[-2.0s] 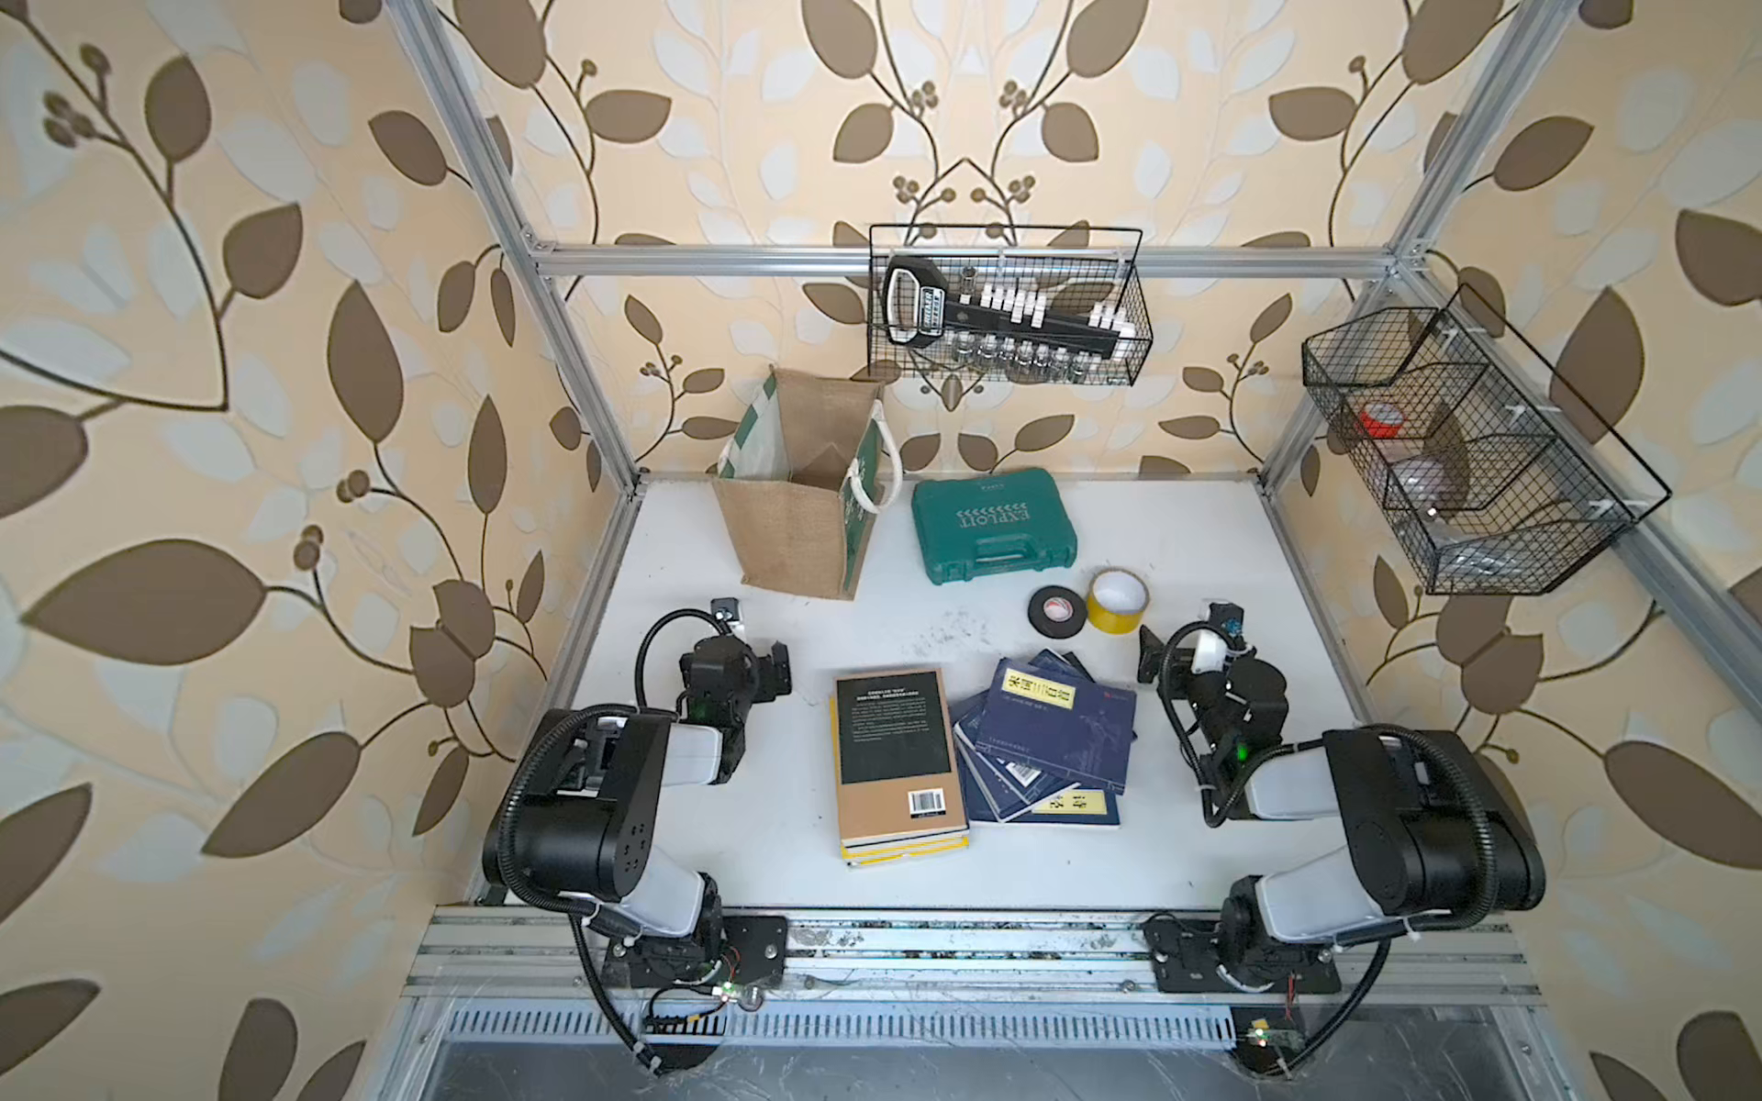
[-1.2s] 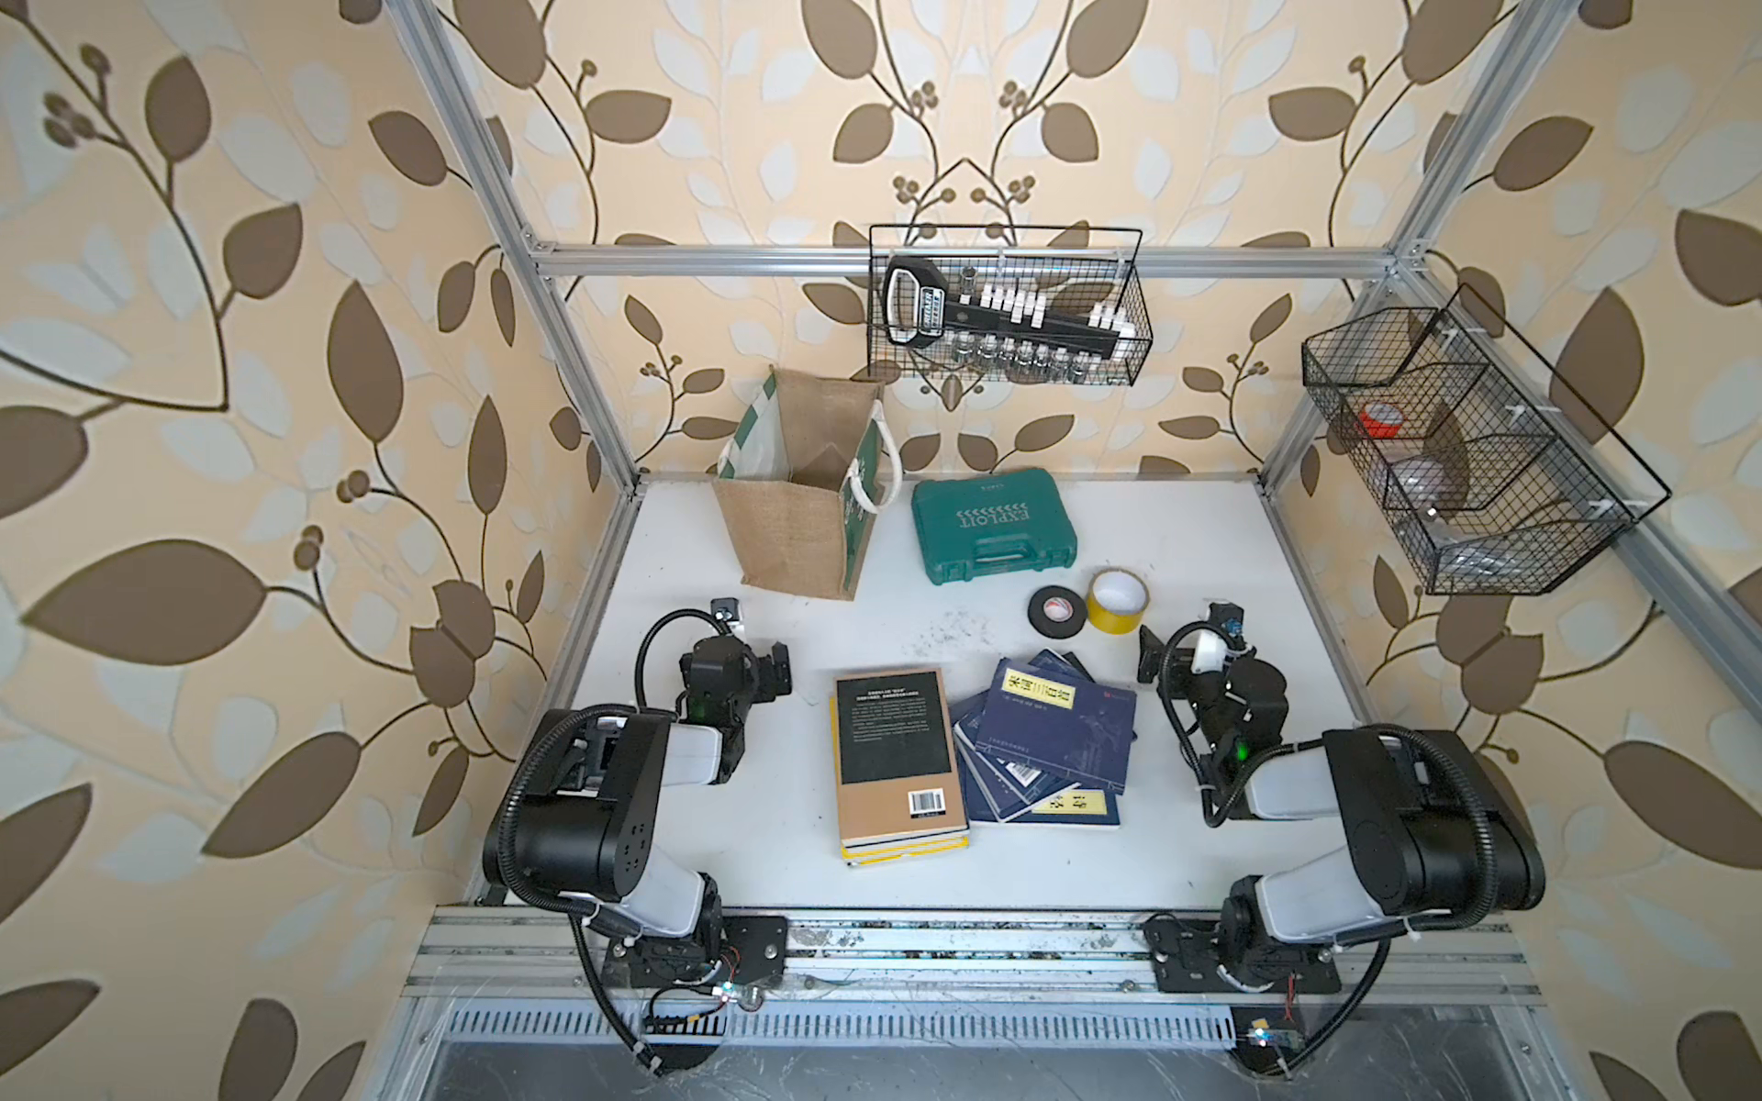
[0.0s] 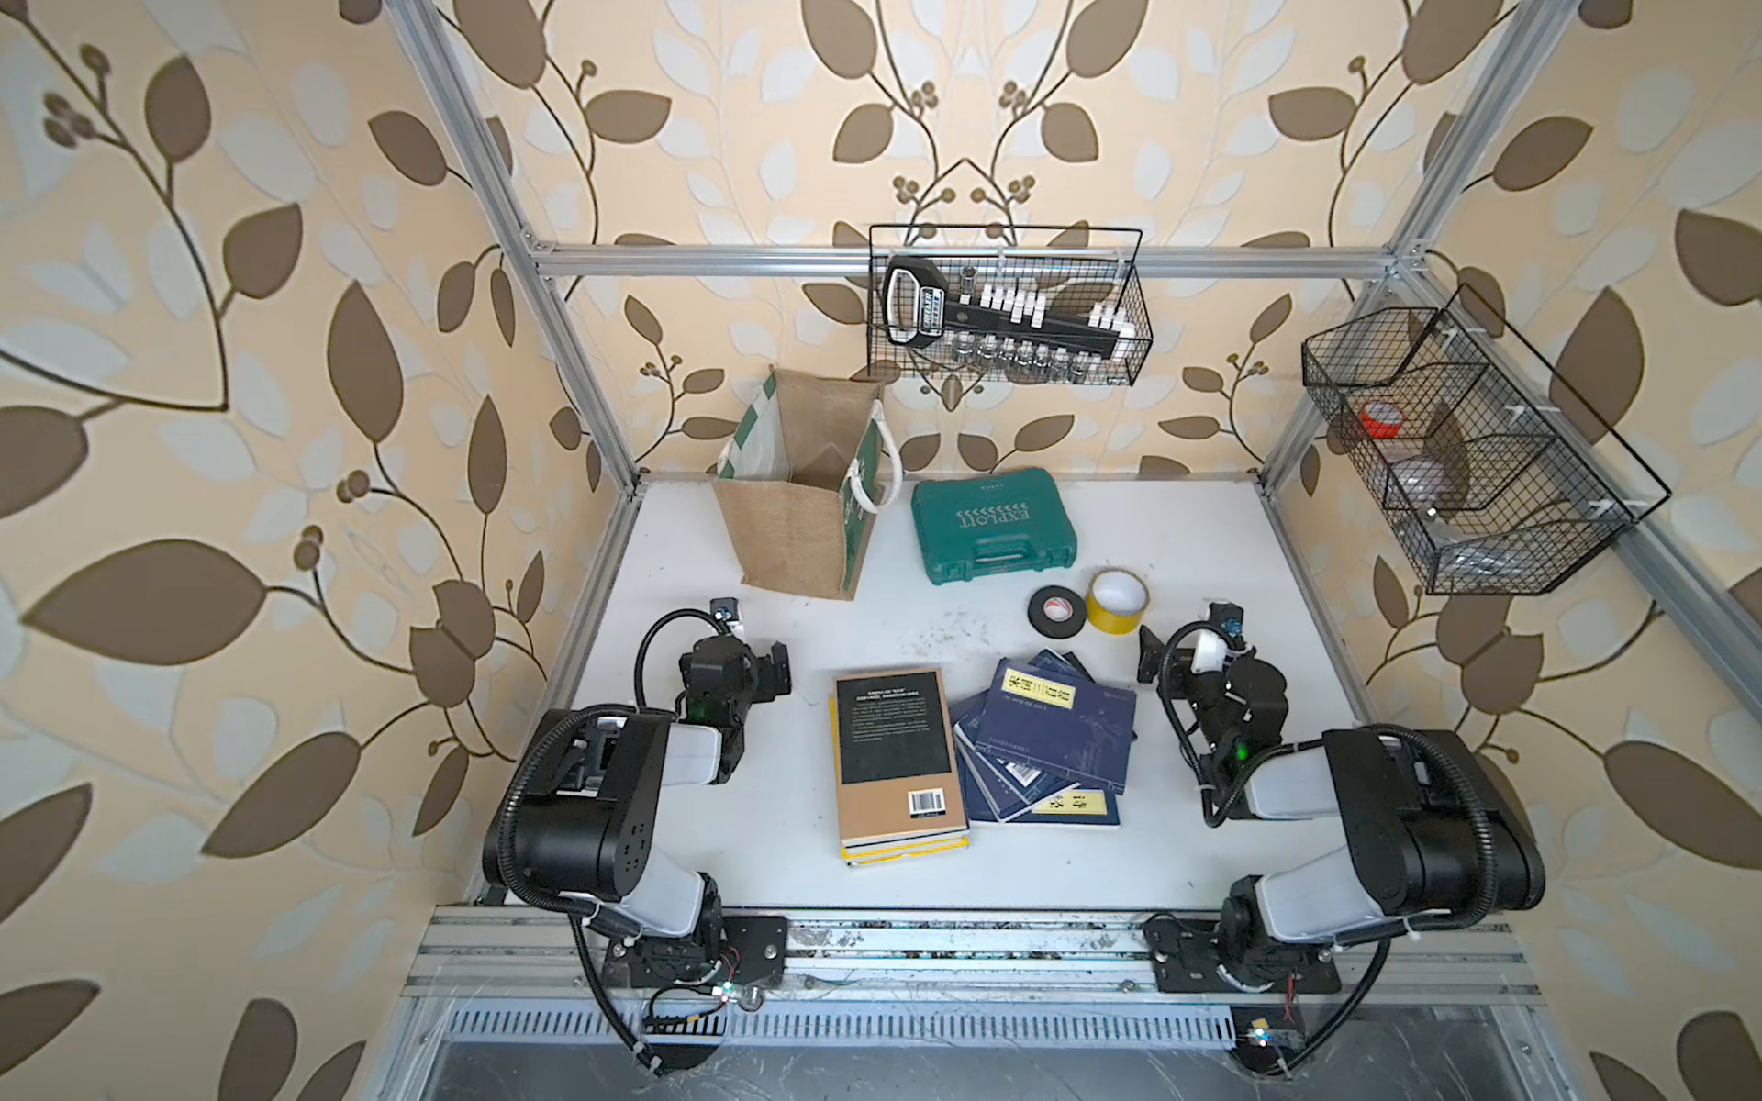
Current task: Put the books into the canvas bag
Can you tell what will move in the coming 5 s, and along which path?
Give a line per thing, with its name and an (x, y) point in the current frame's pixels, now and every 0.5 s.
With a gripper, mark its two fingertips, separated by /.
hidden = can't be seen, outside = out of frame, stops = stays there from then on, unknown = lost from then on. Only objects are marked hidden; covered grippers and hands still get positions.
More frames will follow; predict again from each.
robot's left gripper: (710, 653)/(775, 648) (710, 653)/(775, 648) (710, 653)/(775, 648) (679, 599)/(749, 573) (646, 623)/(727, 590) (722, 664)/(798, 647) (785, 698)/(849, 684) (799, 725)/(859, 698) (815, 739)/(869, 704) (822, 752)/(872, 715) (825, 744)/(855, 720)
robot's right gripper: (1143, 630)/(1209, 630) (1143, 630)/(1209, 630) (1143, 630)/(1209, 630) (1143, 630)/(1209, 630) (1143, 630)/(1209, 630) (1158, 557)/(1229, 567) (1066, 642)/(1126, 646) (924, 709)/(968, 689) (899, 713)/(942, 695) (886, 719)/(923, 697) (880, 731)/(914, 707)

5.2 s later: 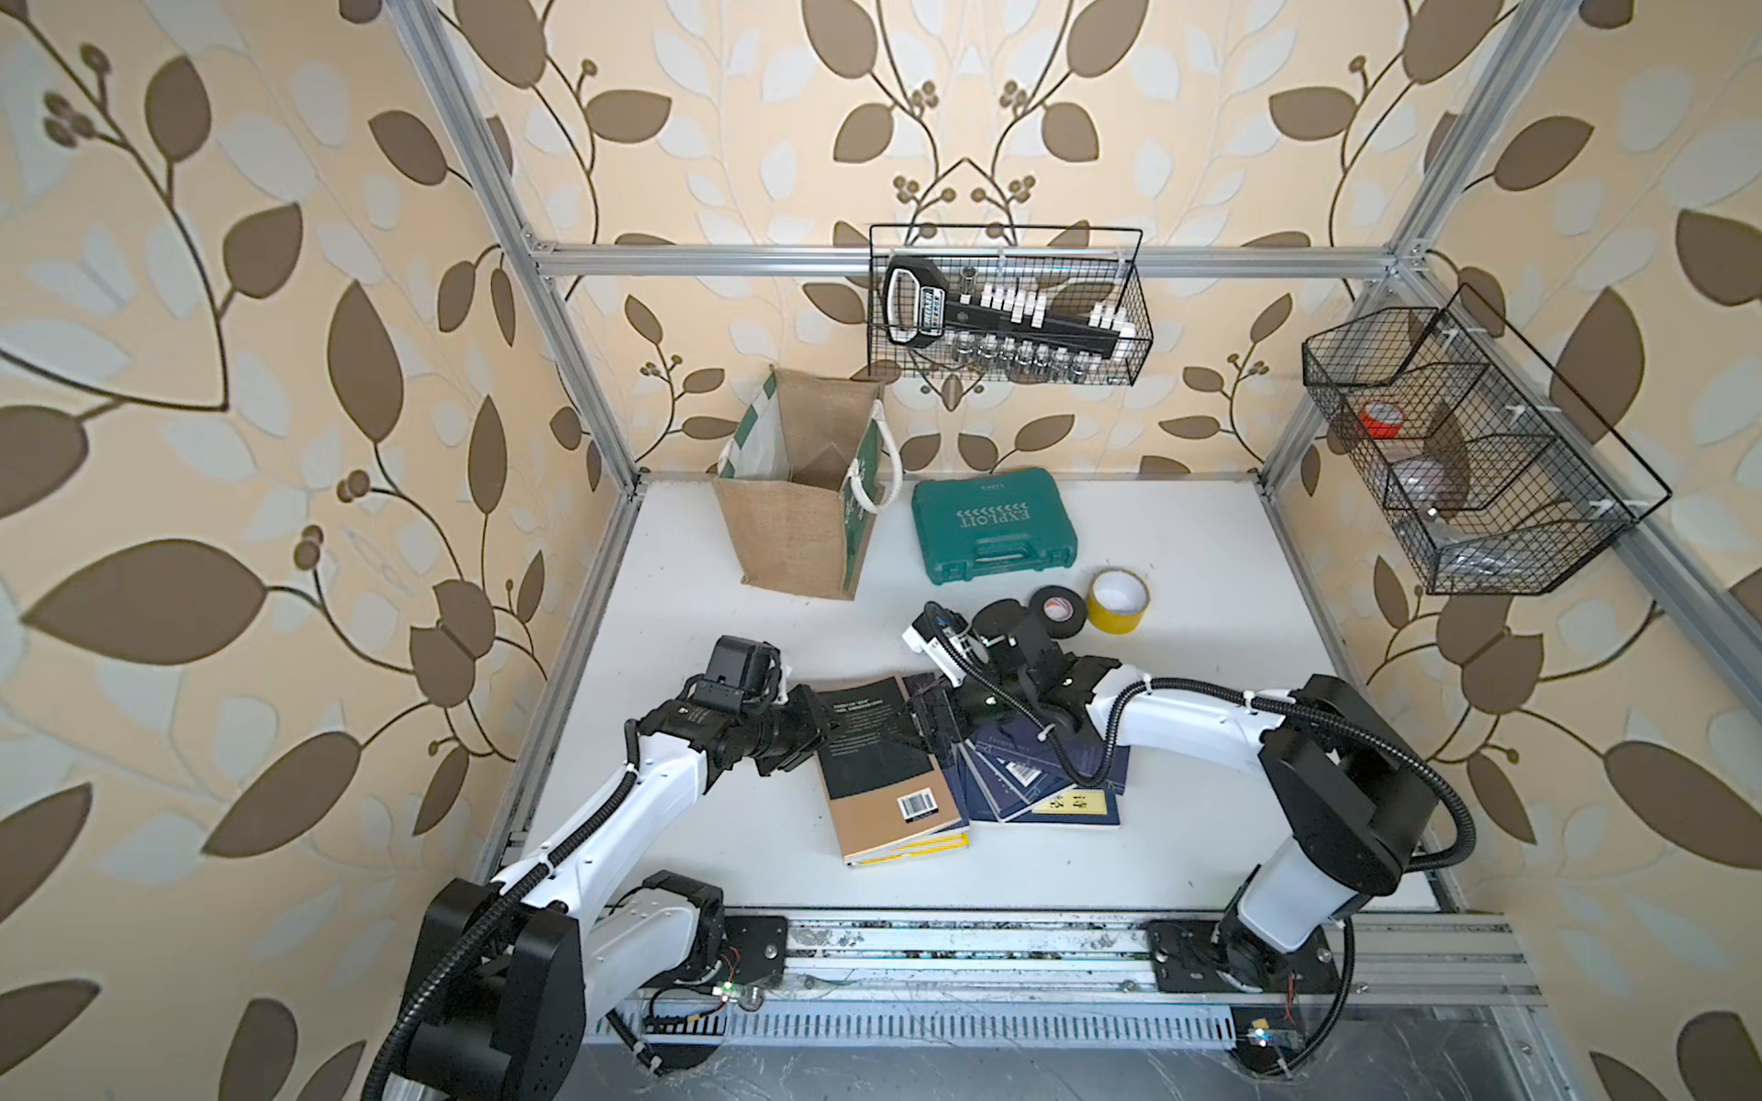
black and tan book: (884, 765) (880, 743) (876, 720) (895, 724) (902, 733) (901, 735) (928, 686) (962, 626) (980, 619) (957, 595) (910, 551)
brown and green canvas bag: (807, 487) (807, 487) (807, 487) (807, 487) (807, 487) (807, 487) (807, 487) (807, 487) (807, 487) (796, 514) (777, 558)
robot's left gripper: (828, 738)/(846, 725) (830, 718)/(839, 713) (839, 675)/(848, 673) (879, 671)/(885, 671) (890, 679)/(895, 680) (889, 683)/(895, 685) (868, 658)/(910, 661) (781, 552)/(843, 519) (739, 519)/(795, 473) (751, 522)/(777, 500) (685, 572)/(698, 563)
robot's right gripper: (879, 733)/(913, 708) (881, 735)/(907, 710) (922, 690)/(941, 665) (968, 689)/(968, 653) (972, 690)/(966, 660) (953, 673)/(951, 666) (962, 656)/(962, 653) (1018, 590)/(1019, 587) (1040, 598)/(1042, 595) (1043, 598)/(1045, 595) (980, 537)/(982, 534)

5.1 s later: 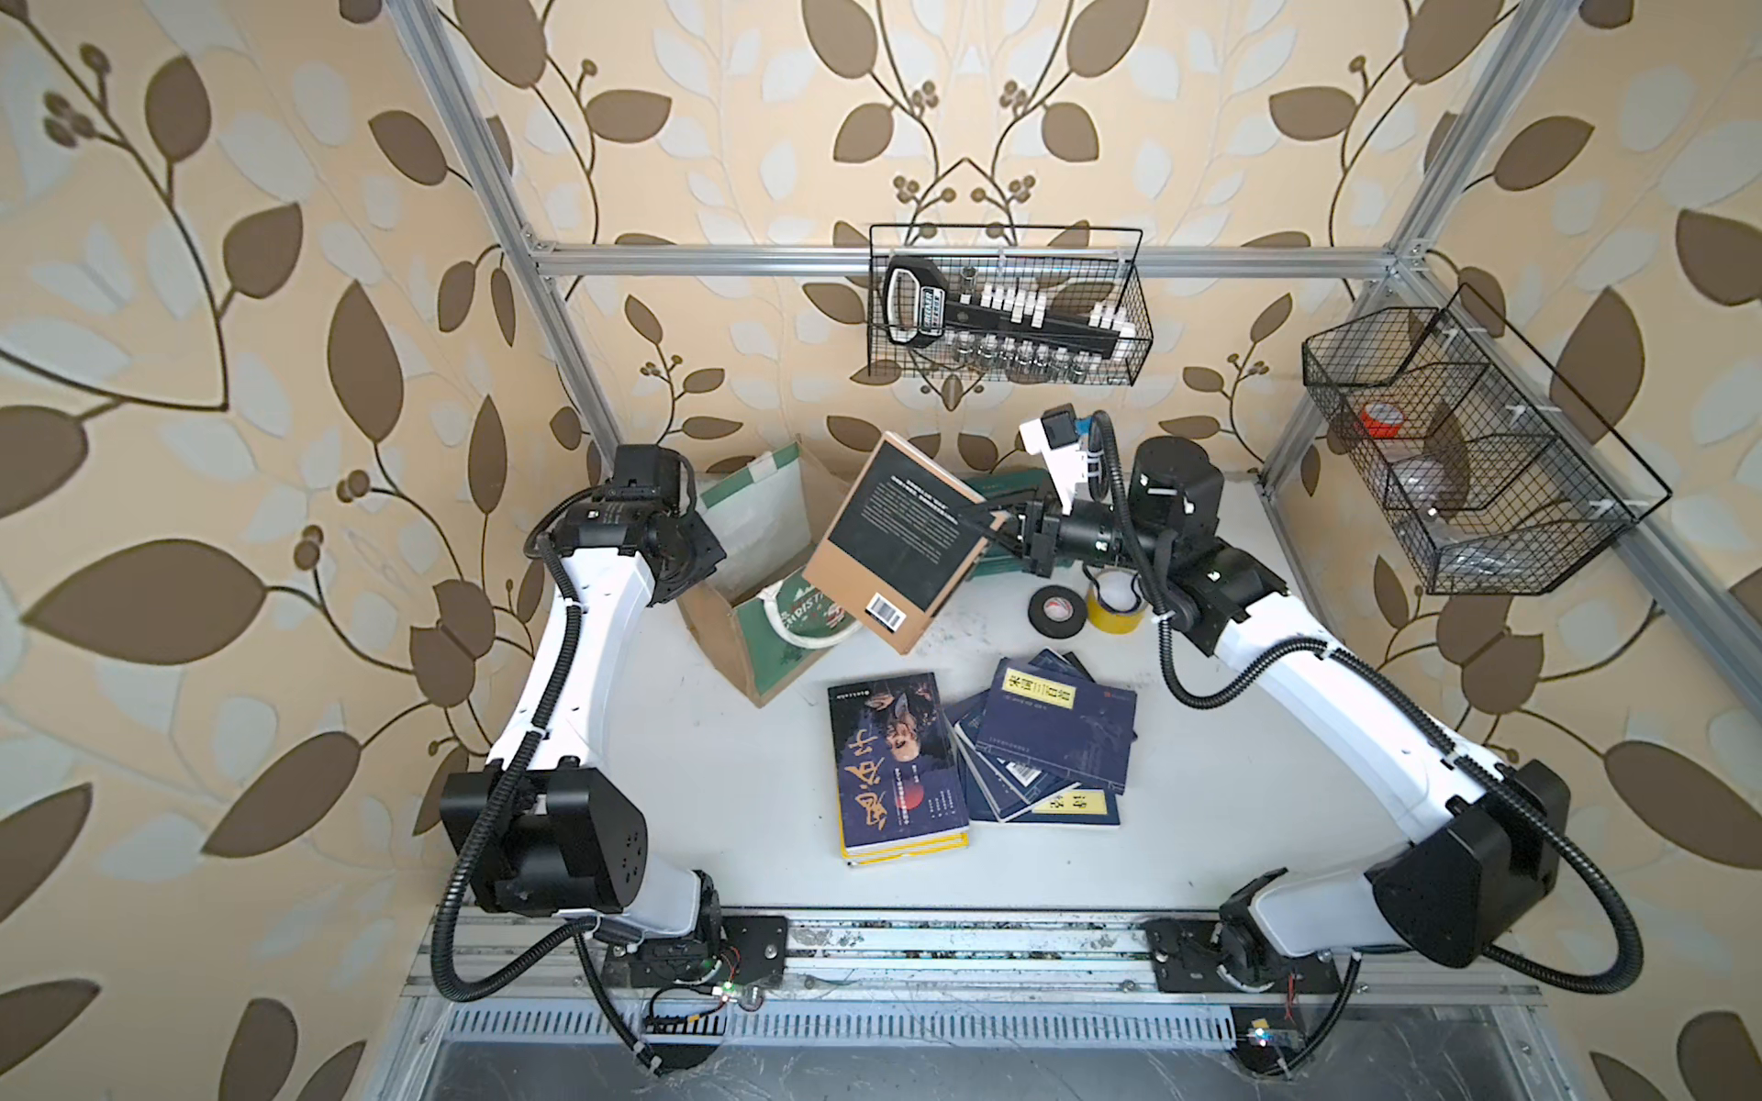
black and tan book: (900, 542) (837, 467) (809, 475) (814, 516) (820, 542) stops
robot's left gripper: (683, 574)/(697, 564) (689, 594)/(709, 583) (703, 591)/(706, 589) (715, 595)/(718, 593) (721, 592)/(723, 590) (725, 589)/(727, 588) (723, 593)/(743, 581) (709, 603)/(767, 568) (739, 617)/(801, 588) (748, 683)/(811, 665) (794, 738)/(850, 716)
robot's right gripper: (960, 509)/(963, 506) (874, 412)/(878, 409) (837, 454)/(843, 452) (827, 486)/(833, 483) (829, 511)/(834, 508) (824, 514)/(839, 506) (817, 513)/(844, 499) (812, 523)/(858, 492) (888, 628)/(937, 591) (898, 687)/(940, 659) (902, 713)/(944, 689)

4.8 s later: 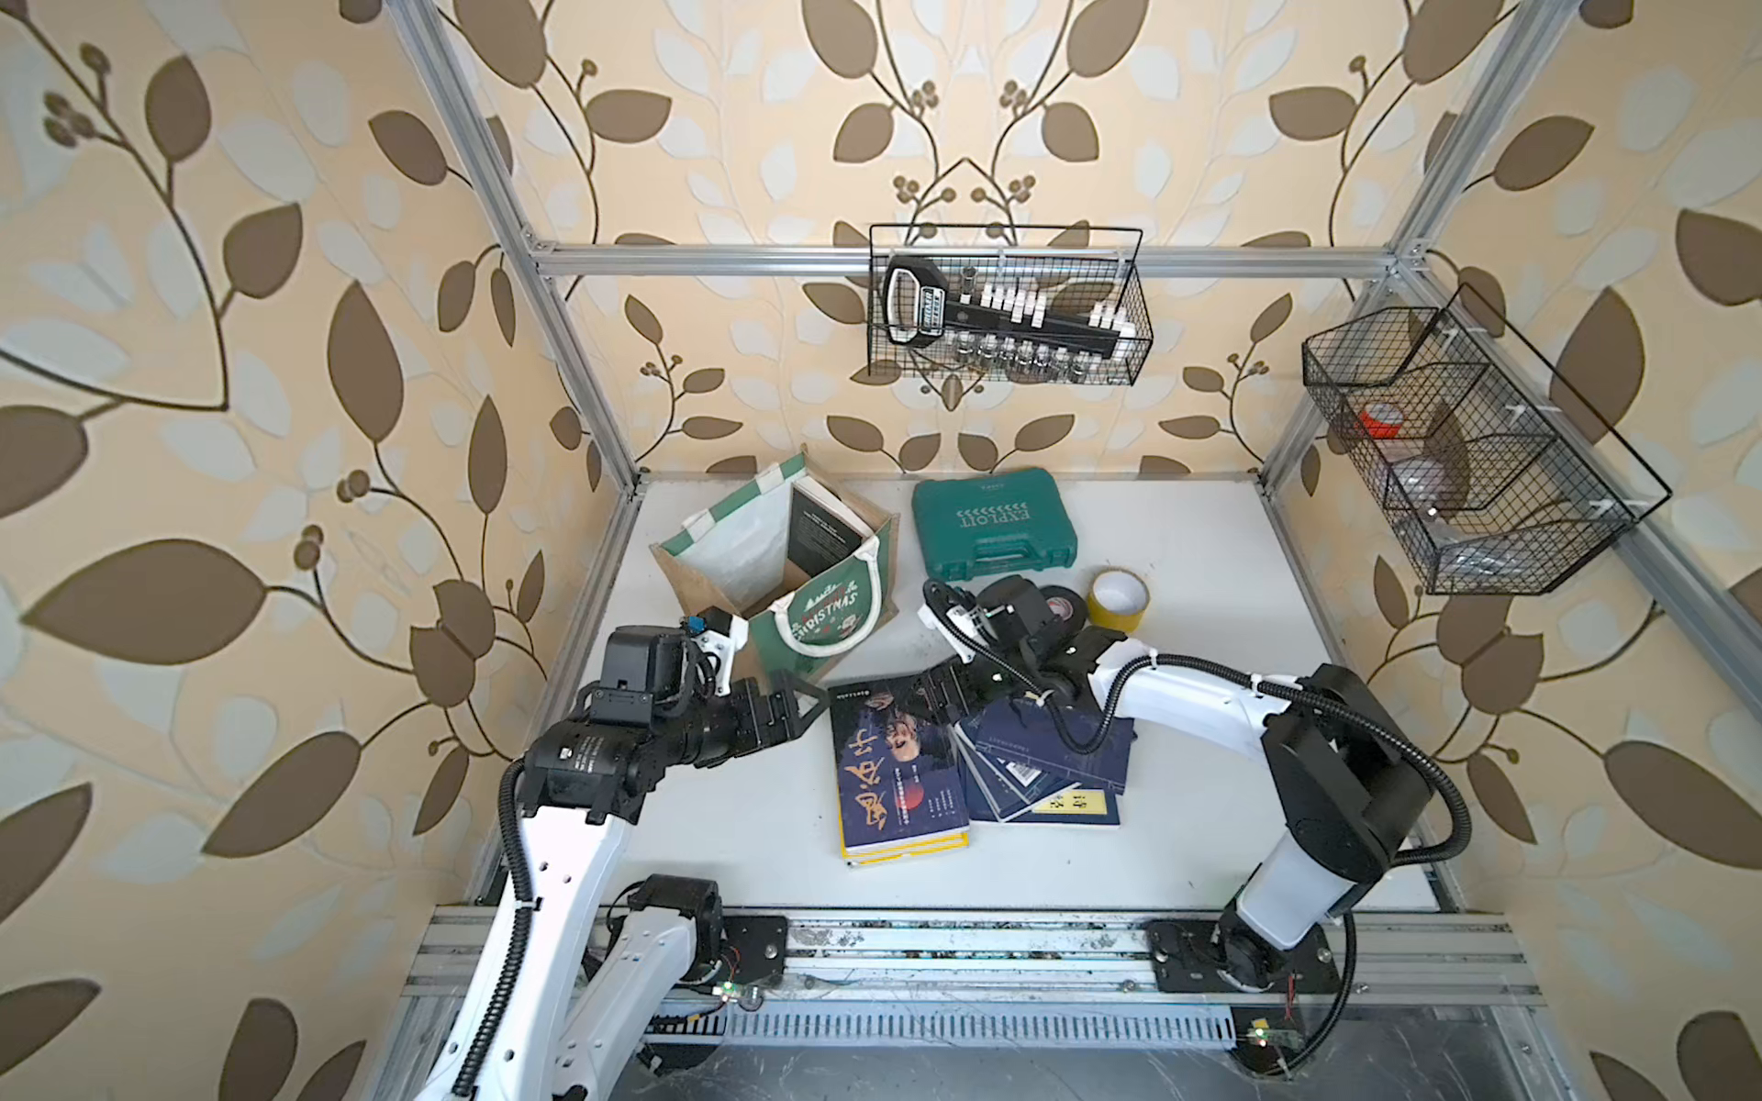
purple book with portrait cover: (898, 760) (896, 760) (892, 760) (893, 758) (898, 753) (894, 754) (888, 757) (892, 753) (902, 744) (912, 726) (928, 686)
robot's left gripper: (768, 722)/(827, 700) (822, 756)/(881, 734) (827, 754)/(885, 728) (837, 745)/(893, 719) (840, 744)/(895, 718) (840, 746)/(895, 721) (840, 746)/(894, 721) (841, 745)/(892, 721) (841, 744)/(892, 721) (841, 719)/(896, 698) (852, 686)/(901, 677)
robot's right gripper: (899, 705)/(941, 680) (898, 718)/(938, 694) (896, 717)/(932, 694) (904, 712)/(935, 693) (899, 700)/(928, 683) (910, 701)/(925, 690) (905, 699)/(915, 687) (907, 708)/(922, 696) (900, 697)/(909, 691) (915, 670)/(917, 668) (942, 634)/(944, 632)

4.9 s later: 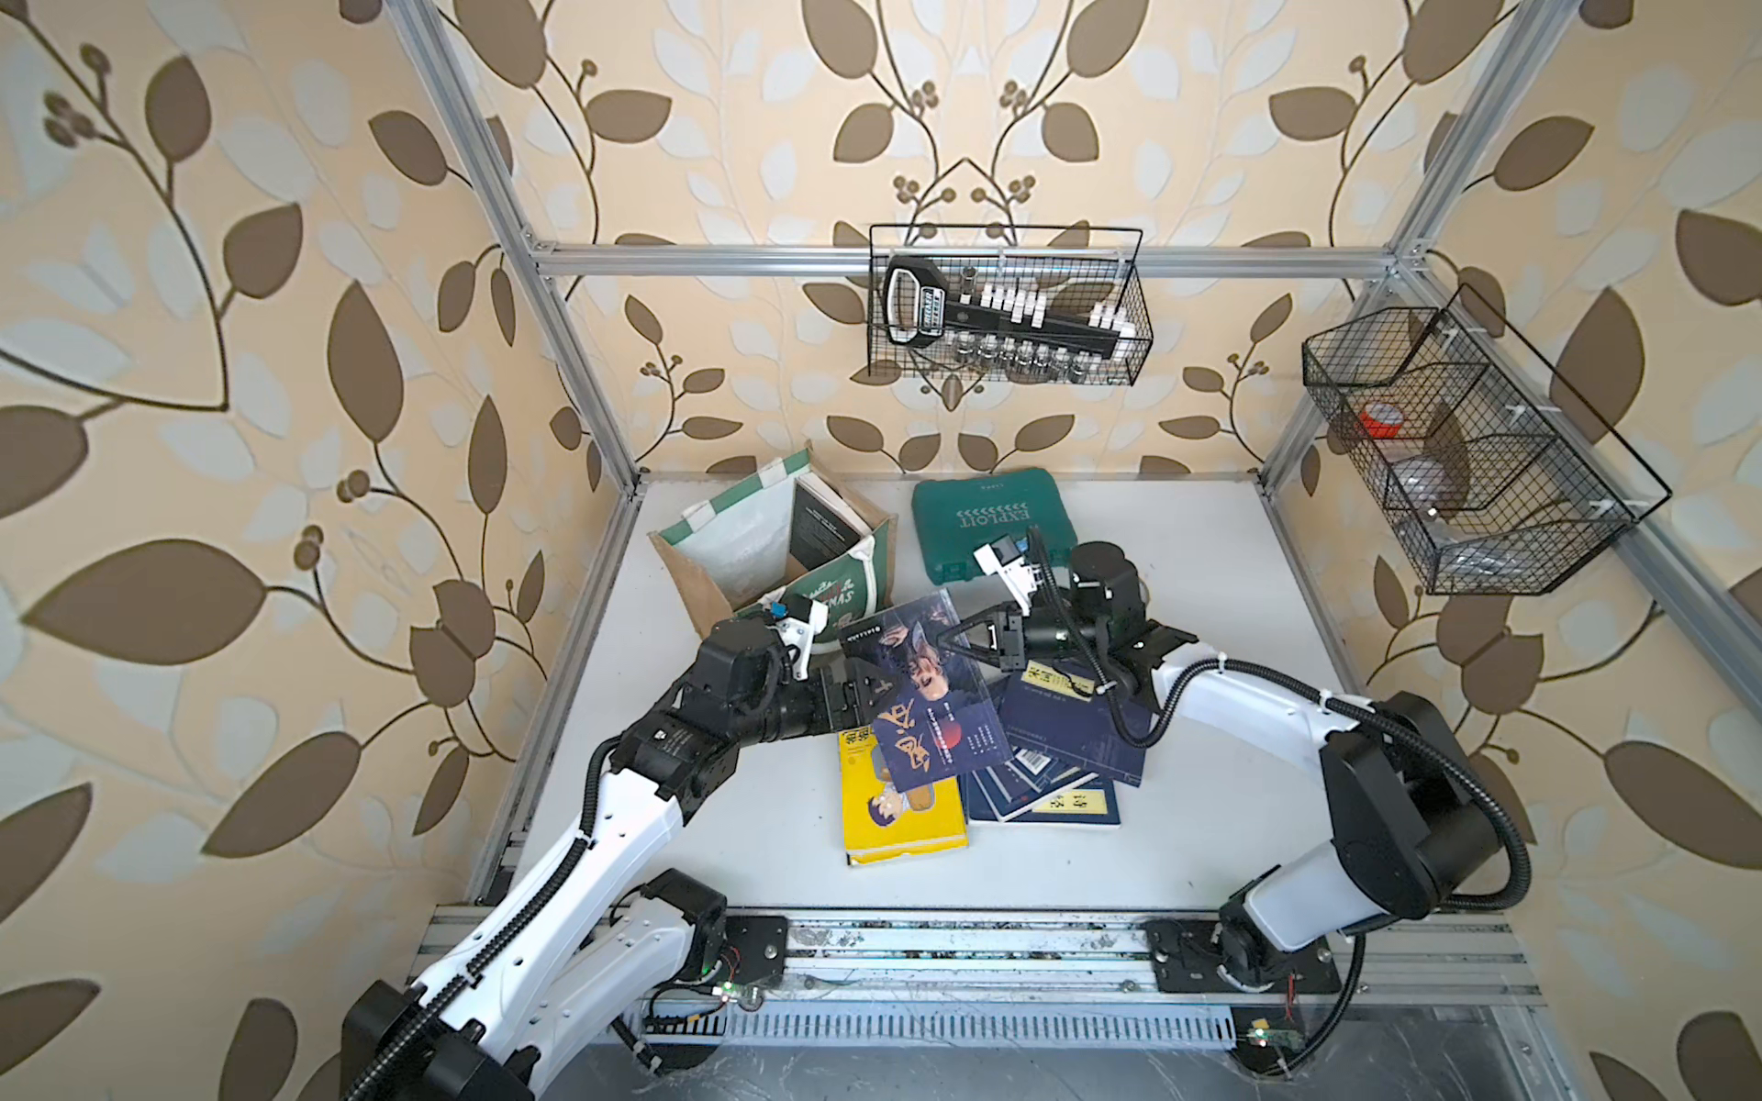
purple book with portrait cover: (928, 691) (928, 667) (927, 672) (926, 690) (925, 709) (926, 713) (929, 697) (910, 602) (851, 473) (811, 456) (816, 480)
robot's left gripper: (849, 693)/(899, 682) (870, 673)/(914, 667) (898, 671)/(916, 672) (897, 680)/(903, 681) (892, 722)/(896, 725) (895, 724)/(899, 727) (891, 717)/(908, 728) (800, 645)/(869, 650) (703, 629)/(782, 605) (676, 628)/(752, 595) (679, 628)/(748, 588)
robot's right gripper: (939, 640)/(941, 638) (954, 615)/(953, 613) (960, 599)/(959, 598) (979, 621)/(975, 616) (1003, 641)/(992, 627) (990, 671)/(977, 655) (981, 672)/(978, 669) (969, 569)/(969, 565) (891, 448)/(894, 446) (850, 438)/(853, 436) (849, 460)/(854, 458)

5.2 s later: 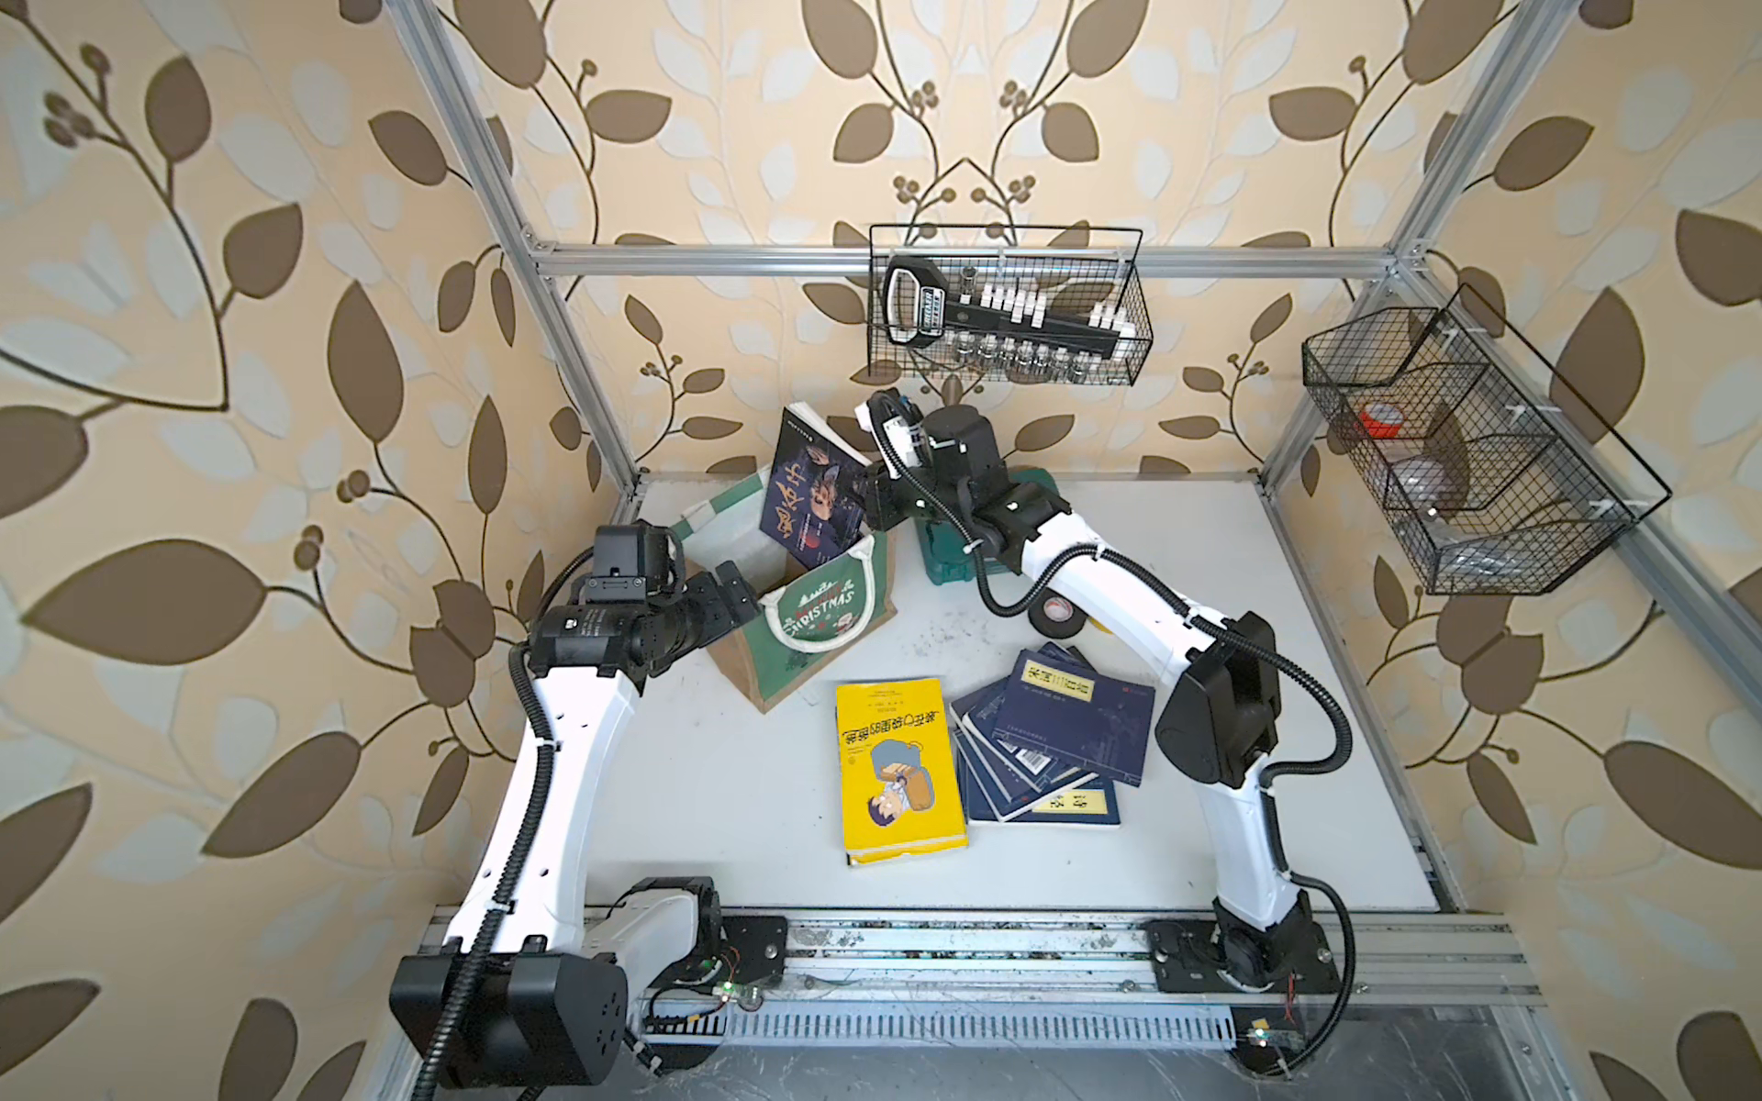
purple book with portrait cover: (818, 490) (811, 526) (809, 556) stops
robot's left gripper: (685, 634)/(751, 594) (684, 636)/(748, 596) (693, 636)/(755, 596) (737, 627)/(796, 595) (793, 653)/(851, 641) (823, 712)/(882, 710) (814, 745)/(879, 732) stops
robot's right gripper: (840, 480)/(845, 478) (830, 510)/(836, 507) (820, 506)/(839, 496) (806, 497)/(842, 473) (879, 593)/(922, 561) (941, 669)/(984, 641) (955, 682)/(995, 661) (953, 687)/(991, 669) (911, 709)/(948, 691) (899, 710)/(942, 691) (891, 710)/(936, 690)

